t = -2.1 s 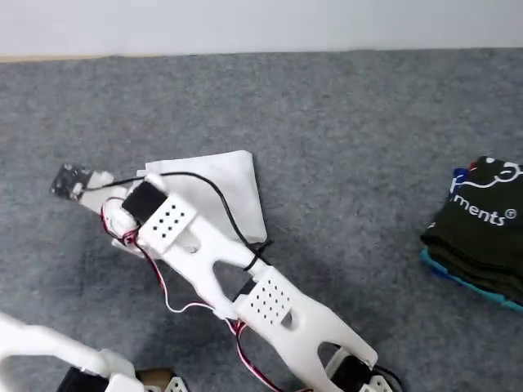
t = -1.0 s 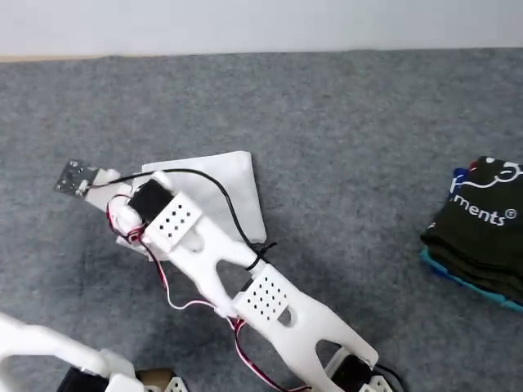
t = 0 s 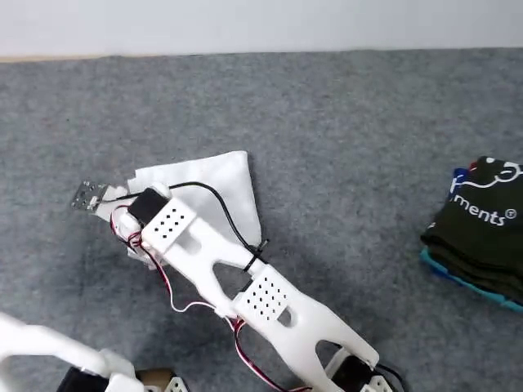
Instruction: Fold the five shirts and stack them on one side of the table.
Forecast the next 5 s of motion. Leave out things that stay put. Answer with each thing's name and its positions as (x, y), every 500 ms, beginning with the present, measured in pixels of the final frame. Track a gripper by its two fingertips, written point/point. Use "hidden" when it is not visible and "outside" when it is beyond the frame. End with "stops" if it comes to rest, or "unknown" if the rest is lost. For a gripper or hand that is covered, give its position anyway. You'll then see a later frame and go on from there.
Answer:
folded white shirt: (195, 207) (196, 205) (196, 204) (196, 204) (198, 207) (206, 207) (260, 203) (282, 199) (266, 197) stops
right gripper: (159, 239)/(163, 233) (169, 208)/(175, 202) (200, 180)/(209, 177) (217, 178)/(228, 175) (220, 189)/(230, 187) (231, 188)/(240, 185) (284, 177)/(289, 170) (299, 172)/(302, 163) (275, 165)/(279, 157) (263, 157)/(271, 150) (235, 173)/(247, 164)

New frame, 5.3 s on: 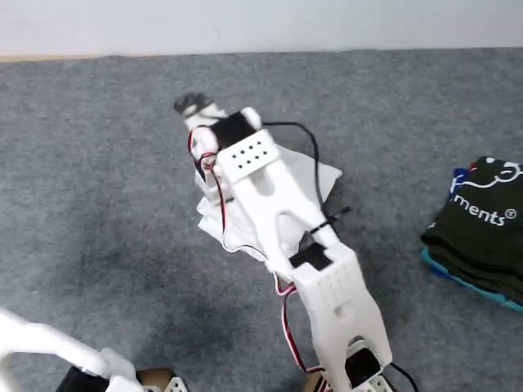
folded white shirt: (266, 197) (266, 197) (266, 197) (268, 198) (269, 200) (300, 191) (370, 169) (438, 160) (473, 166) (467, 184) (478, 202)
left gripper: outside outside outside outside outside outside (90, 236)/(80, 237) (116, 242)/(108, 243) (129, 245)/(121, 246) (132, 249)/(125, 250) (132, 251)/(125, 252)
right gripper: (219, 182)/(232, 173) (238, 189)/(253, 178) (256, 196)/(274, 183) (266, 201)/(282, 189) (269, 205)/(281, 196) (299, 190)/(309, 185) (369, 159)/(380, 158) (438, 156)/(448, 157) (475, 167)/(484, 171) (475, 182)/(485, 186) (497, 198)/(507, 201)

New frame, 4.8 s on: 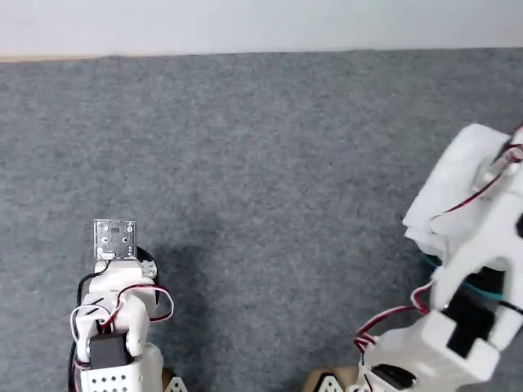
folded white shirt: (468, 199) (490, 205) (496, 207) stops
right gripper: (485, 193)/(495, 196) (508, 203)/(518, 206) outside outside outside outside (507, 204)/(520, 207) (495, 200)/(508, 203) (480, 194)/(493, 198) outside outside

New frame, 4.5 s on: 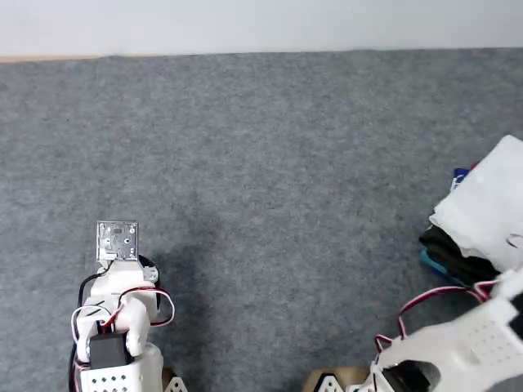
right gripper: outside outside (442, 222)/(454, 225) (439, 212)/(450, 214) (421, 234)/(432, 236) (395, 280)/(405, 284) (362, 289)/(372, 290) (347, 289)/(357, 289) stops

